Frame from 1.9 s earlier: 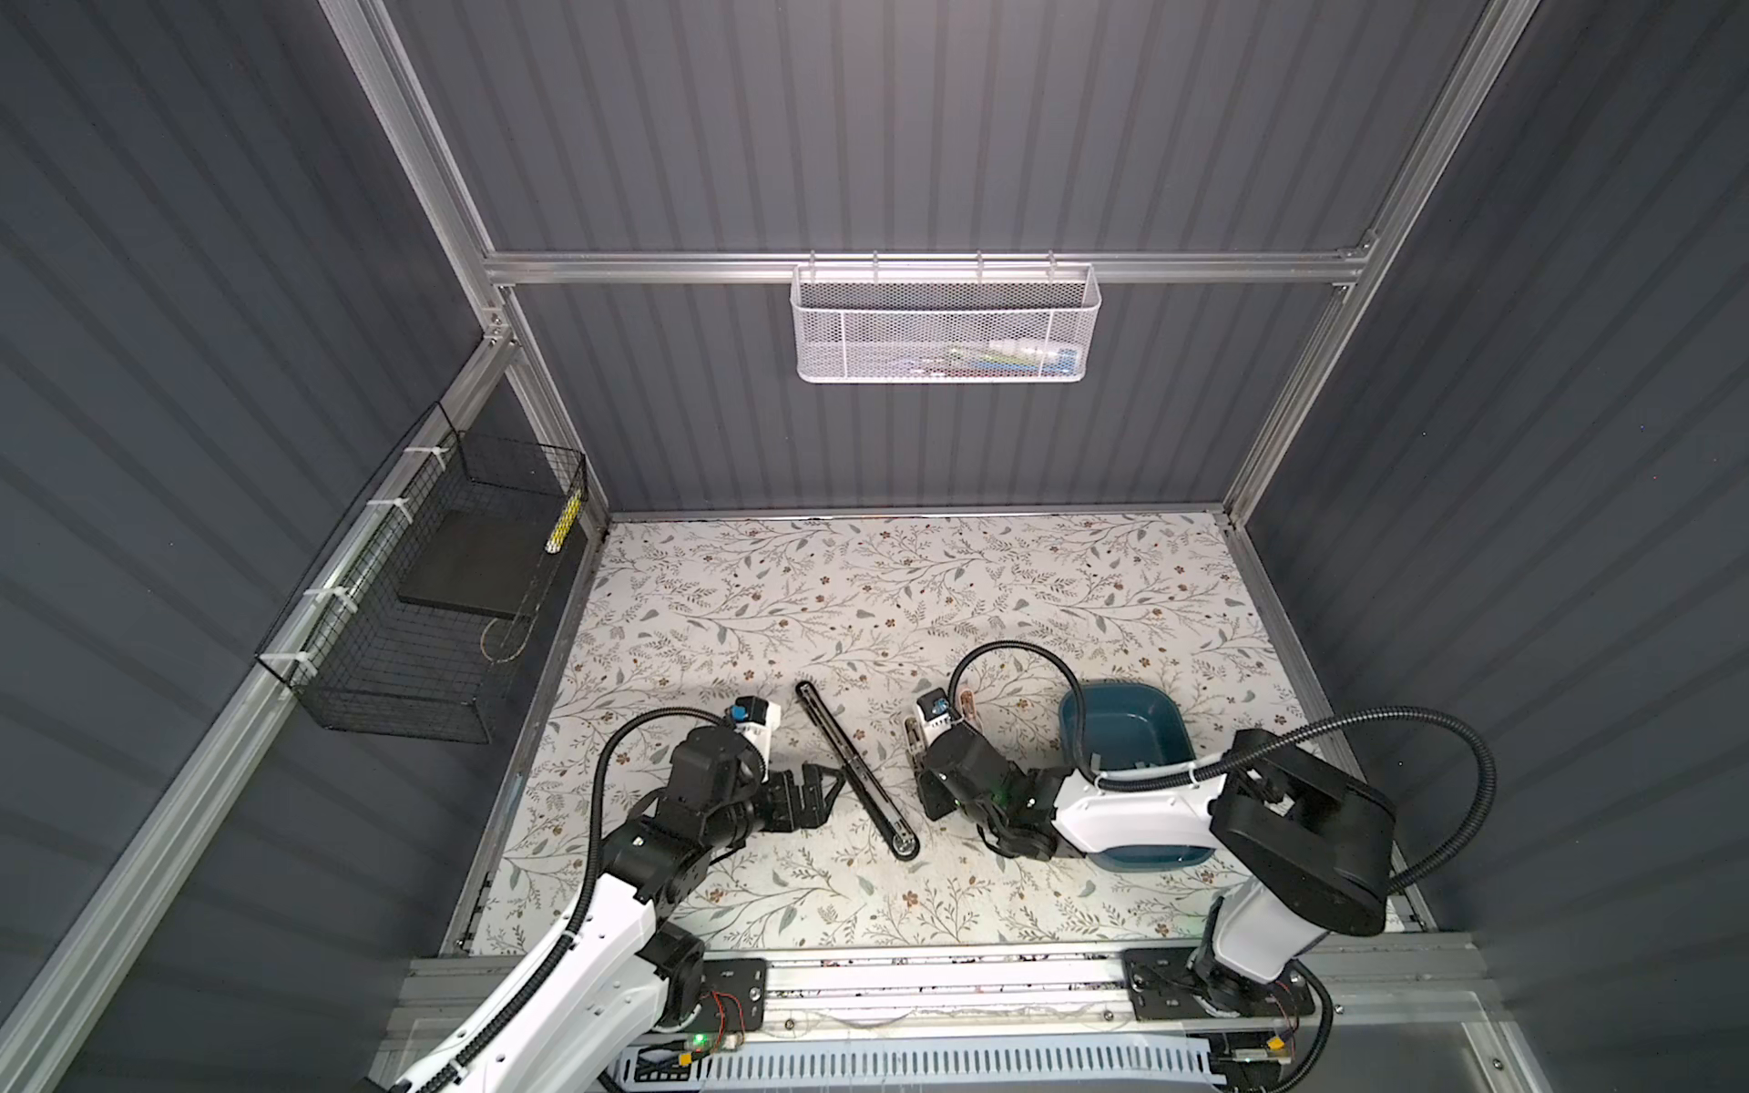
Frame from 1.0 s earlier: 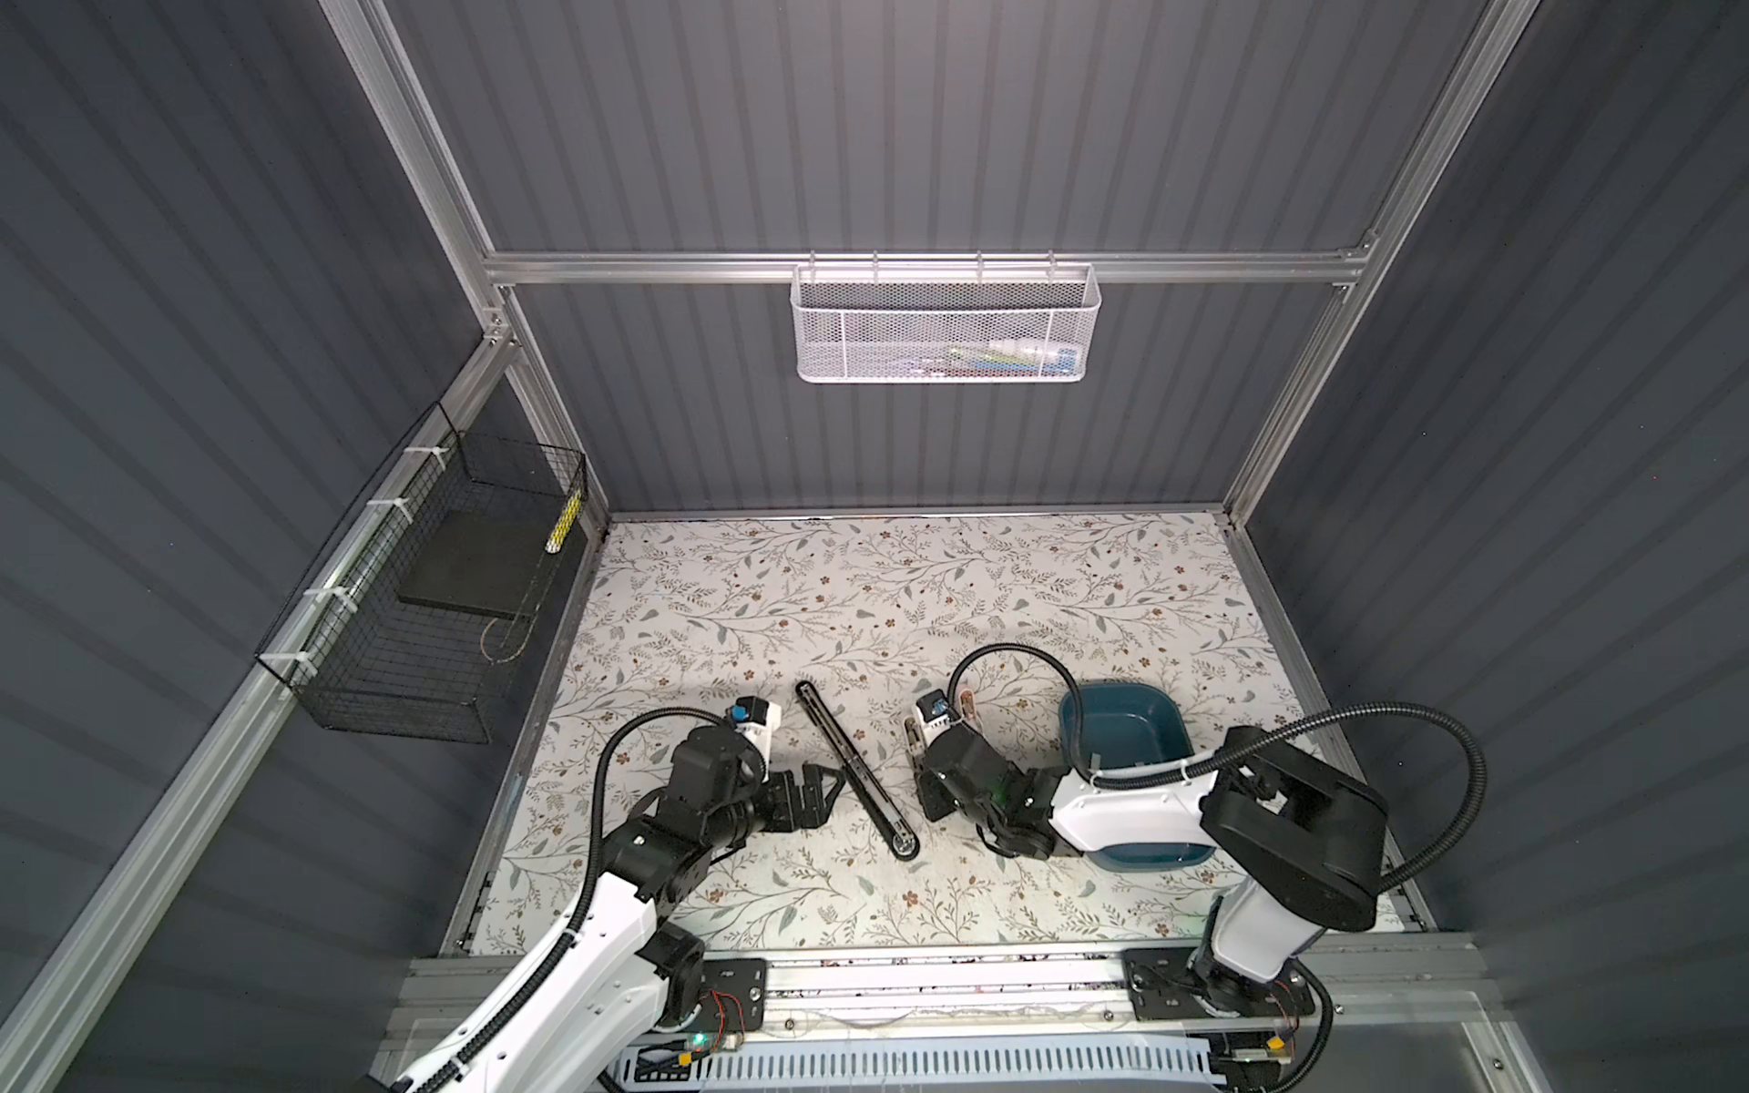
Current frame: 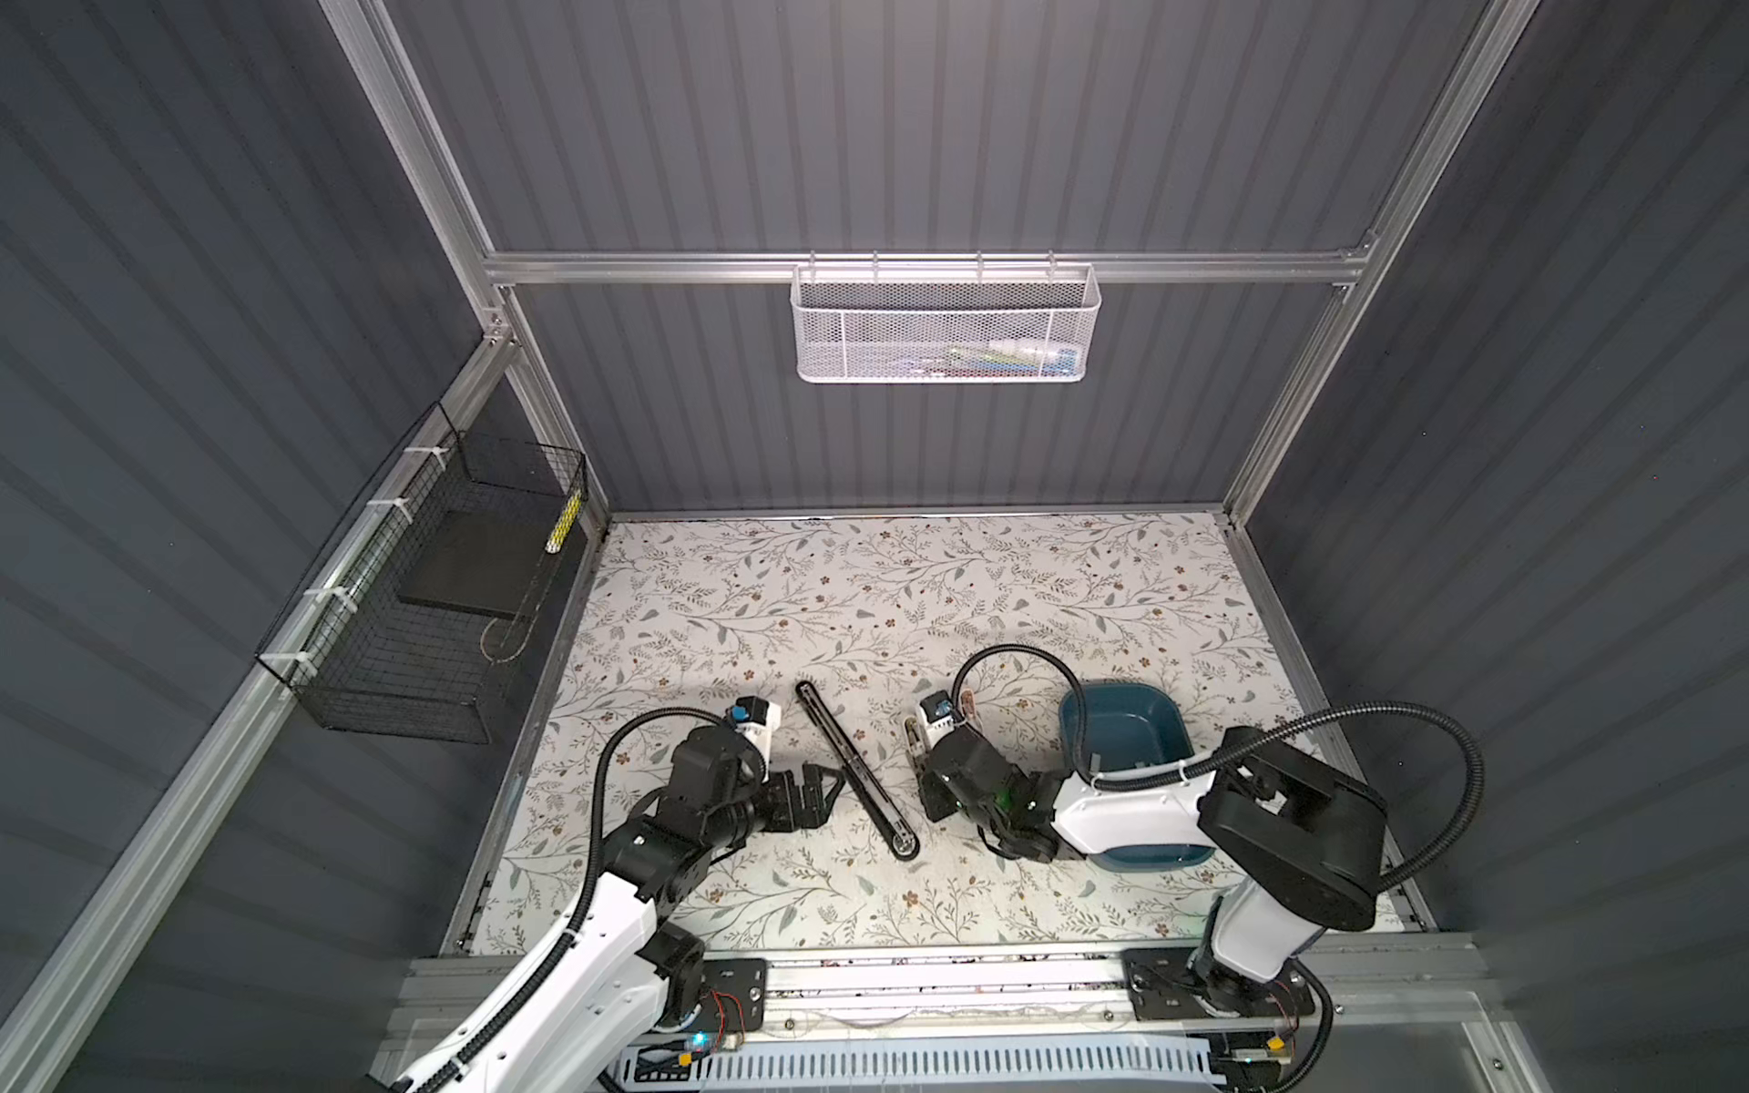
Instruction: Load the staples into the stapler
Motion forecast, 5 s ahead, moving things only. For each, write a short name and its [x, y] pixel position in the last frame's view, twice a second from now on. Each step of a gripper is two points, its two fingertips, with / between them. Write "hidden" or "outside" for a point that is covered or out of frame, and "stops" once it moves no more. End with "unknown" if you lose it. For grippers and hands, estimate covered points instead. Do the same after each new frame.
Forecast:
robot's right gripper: [920, 759]/[925, 757] [923, 762]/[927, 760] [927, 778]/[934, 774] [928, 794]/[946, 785] [929, 765]/[956, 753] [950, 760]/[968, 754] [944, 775]/[959, 769] [937, 775]/[951, 770] stops

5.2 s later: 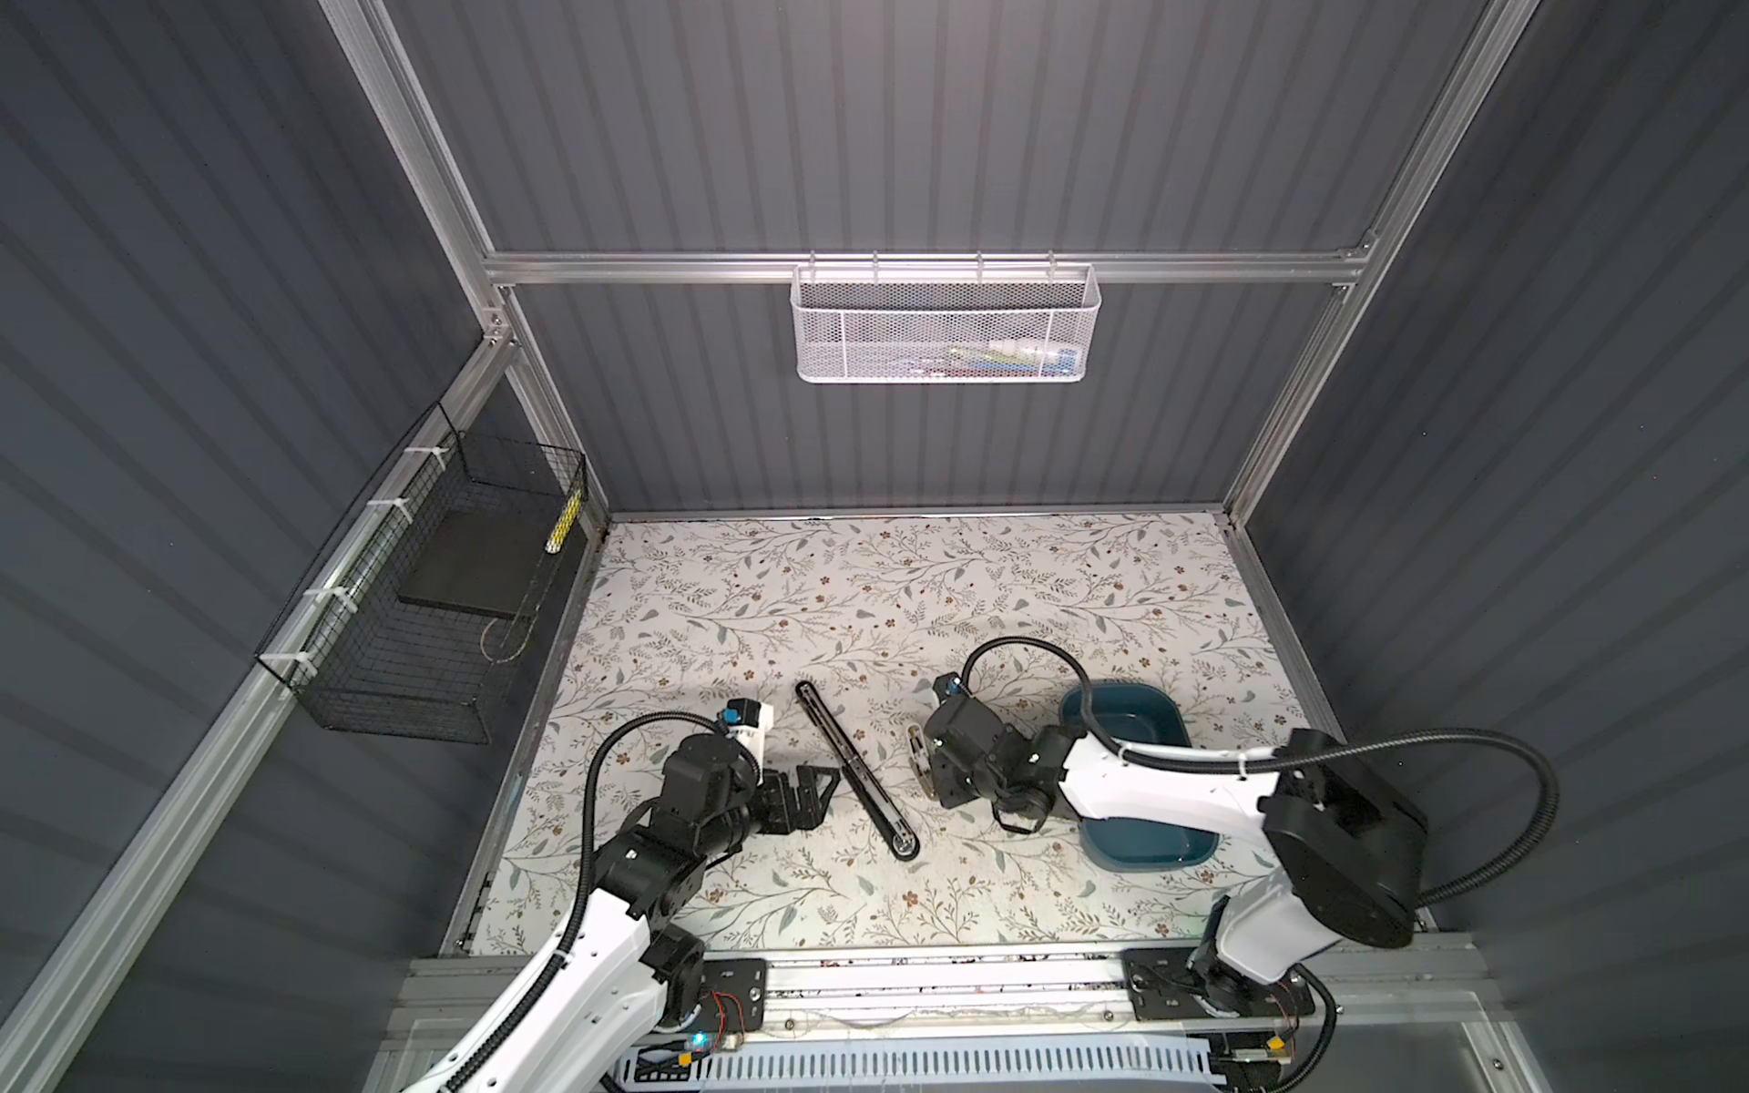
robot's right gripper: [939, 764]/[952, 758] [1096, 715]/[1114, 720] [1131, 778]/[1152, 785] [1033, 730]/[1049, 730] [934, 751]/[945, 748] [928, 769]/[937, 766] [932, 779]/[940, 777] stops

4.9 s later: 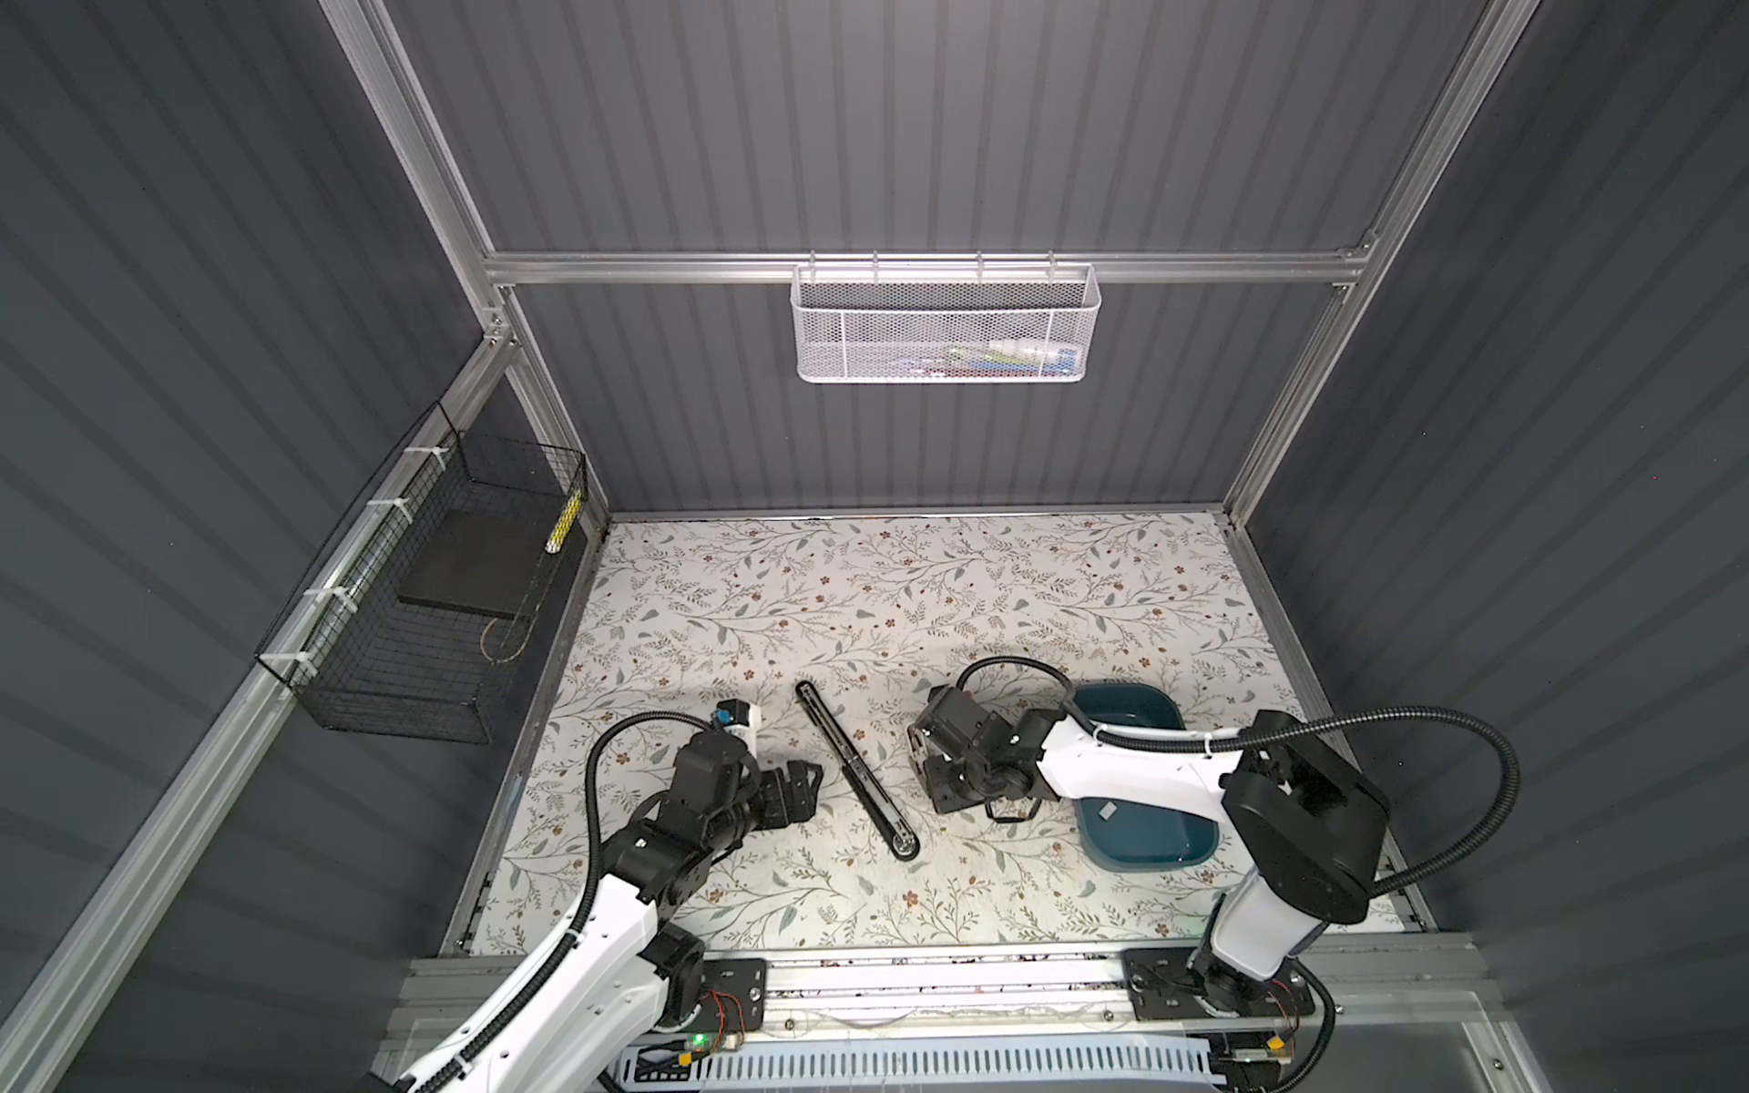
small beige stapler: [924, 760] [921, 757] [918, 751] [913, 746] [912, 745] [909, 743] [906, 742] [903, 741] stops
robot's left gripper: [761, 778]/[819, 771] [761, 778]/[819, 771] [761, 761]/[819, 754] [765, 764]/[822, 758] [761, 765]/[819, 759] [760, 768]/[819, 762] [760, 768]/[819, 761] [761, 767]/[819, 760] [760, 764]/[819, 757] [757, 760]/[816, 753] [740, 744]/[804, 737]
robot's right gripper: [937, 788]/[945, 785] [940, 782]/[948, 780] [935, 779]/[943, 777] [934, 767]/[942, 765] [927, 761]/[932, 759] [926, 766]/[930, 765] [926, 769]/[931, 768] [924, 772]/[930, 771] [892, 758]/[900, 758] [898, 740]/[914, 738] [976, 705]/[1001, 704]

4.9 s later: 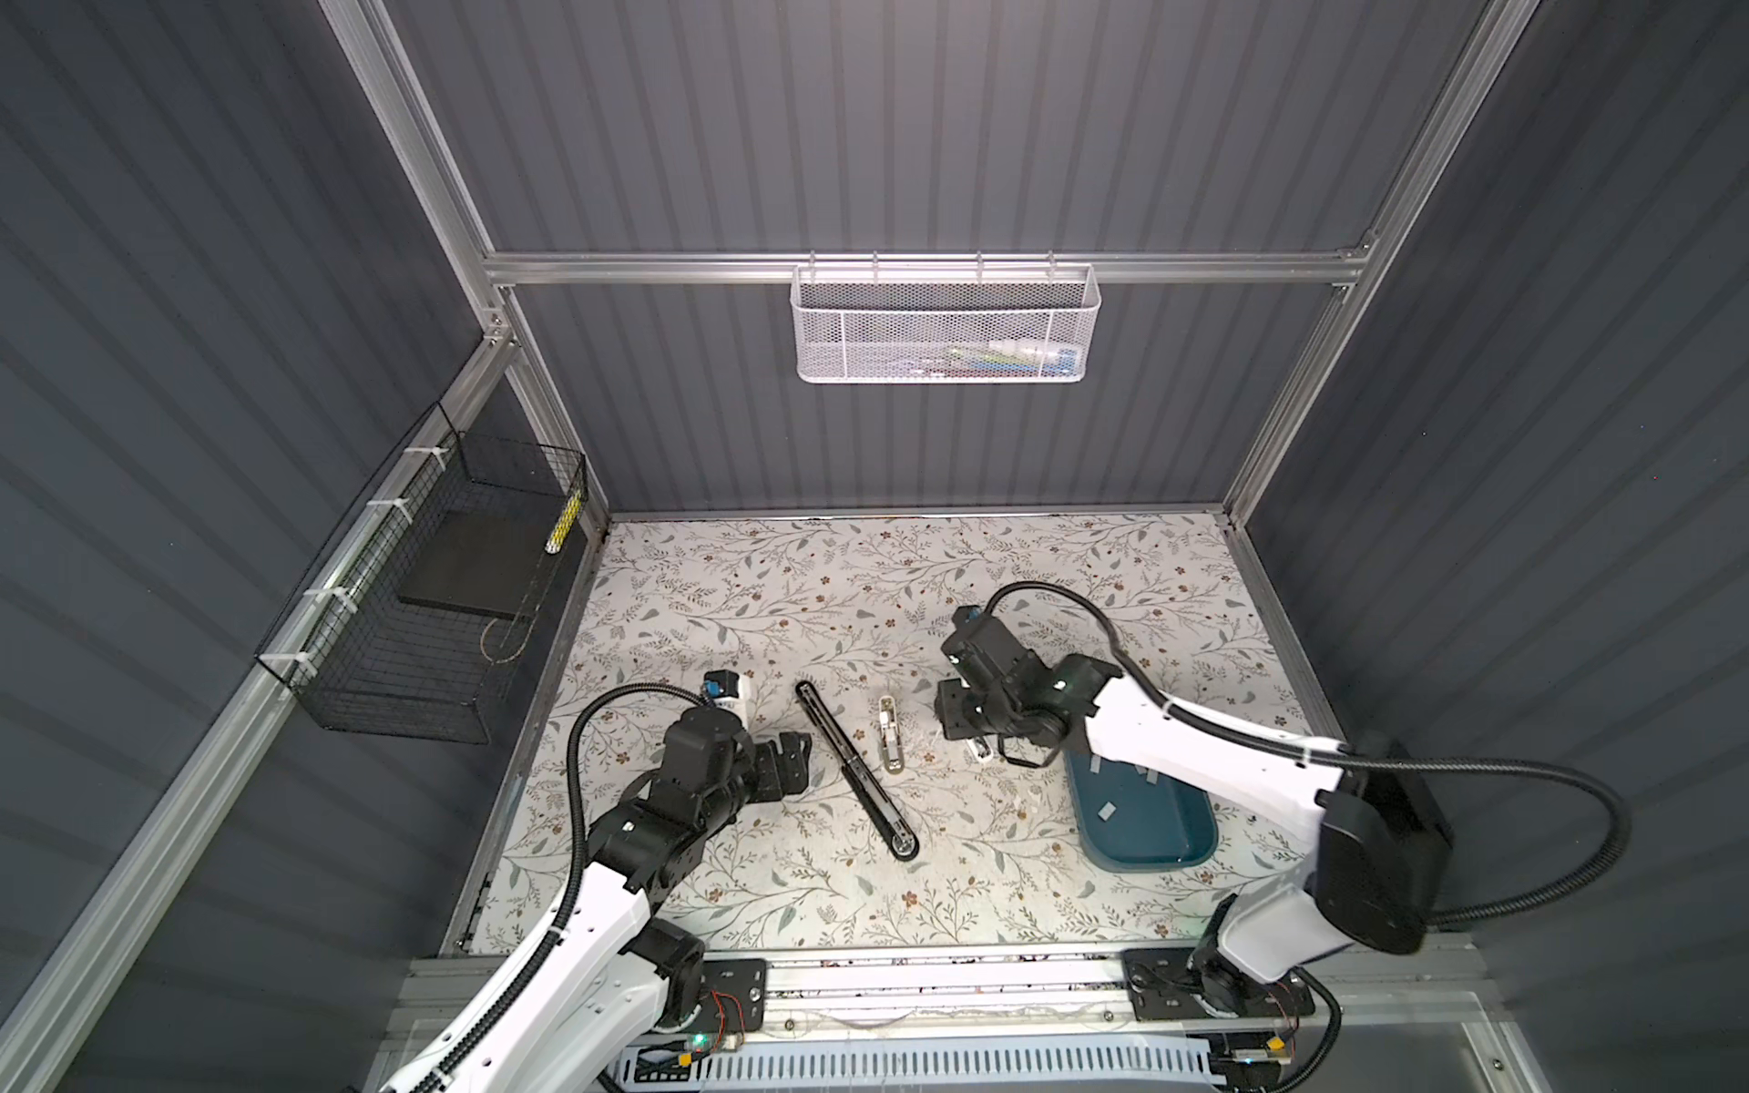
robot's right gripper: [937, 706]/[964, 702] [1113, 778]/[1137, 784] [1131, 772]/[1152, 780] [1152, 775]/[1171, 785] [1147, 771]/[1166, 781] [1142, 762]/[1155, 769] [1141, 758]/[1157, 766] [1140, 758]/[1147, 761] [1139, 748]/[1147, 752] [1108, 715]/[1116, 717] [1006, 683]/[1013, 682]

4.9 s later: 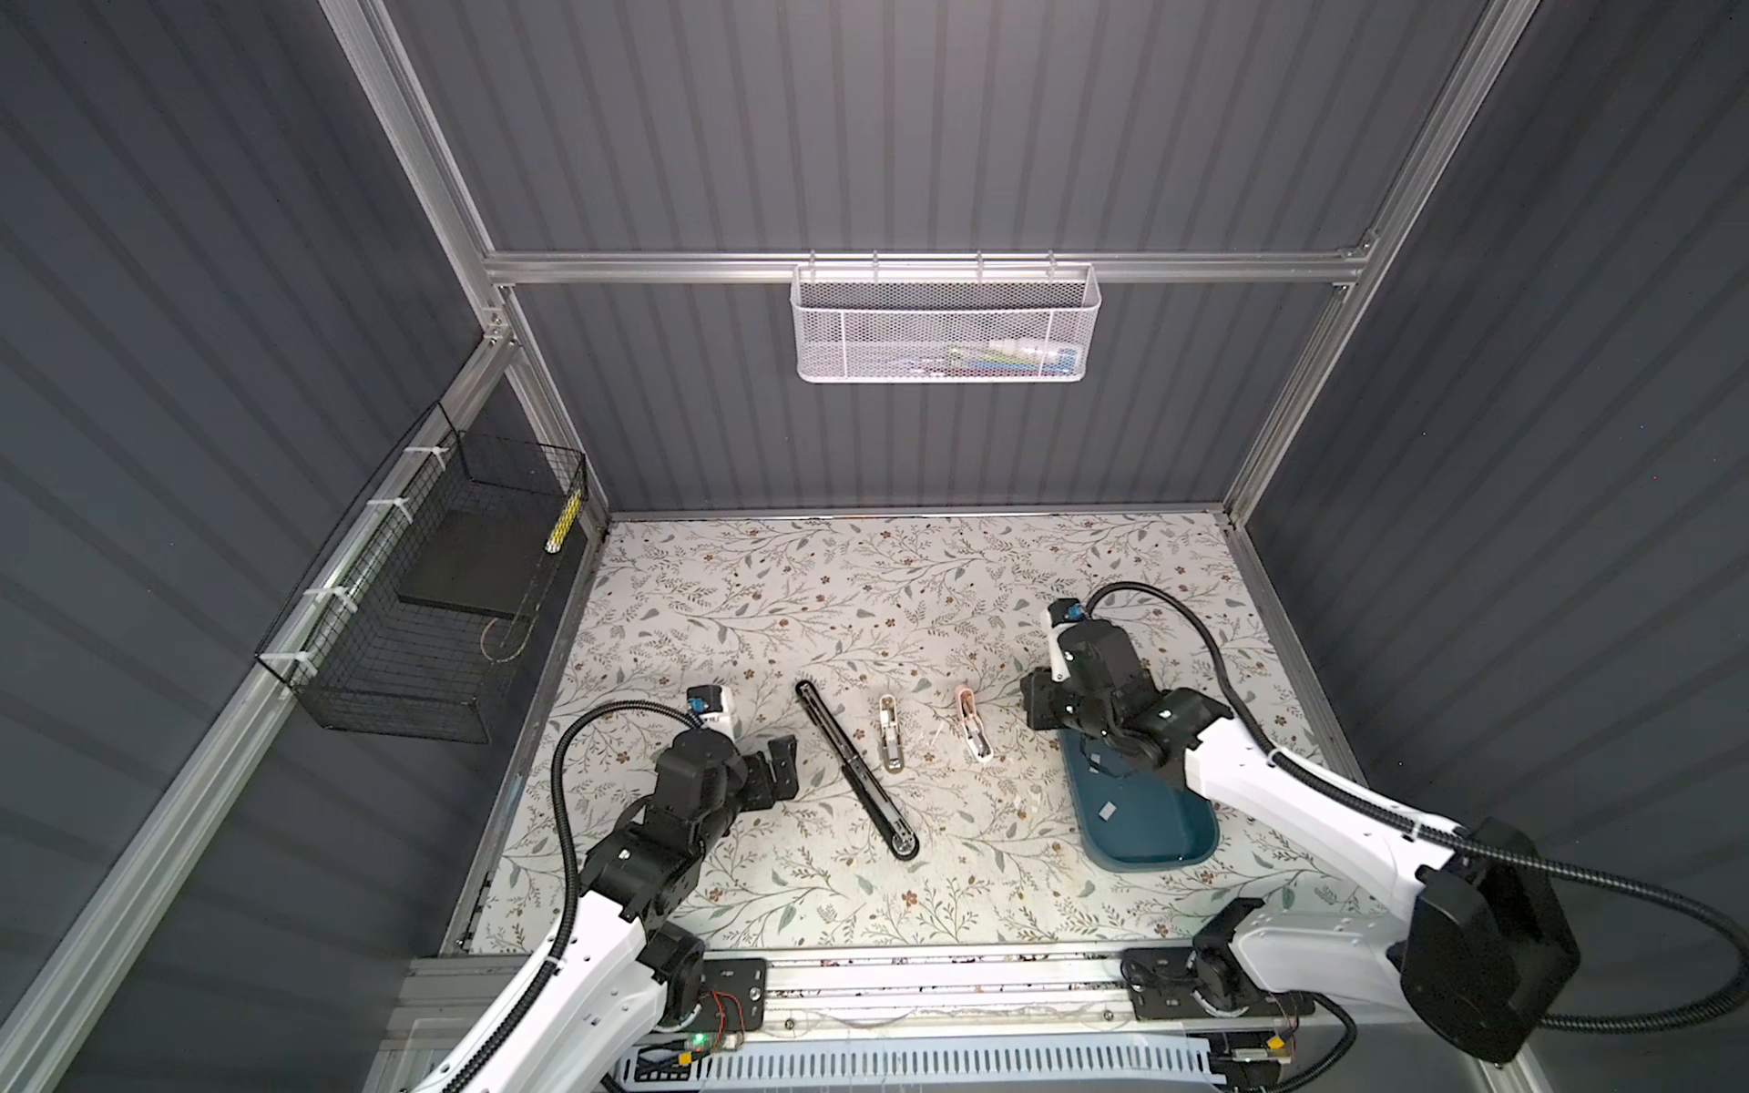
robot's left gripper: [725, 750]/[793, 741] [784, 753]/[843, 762] stops
robot's right gripper: [1023, 684]/[1031, 683] [974, 692]/[980, 690] [971, 720]/[976, 718] stops

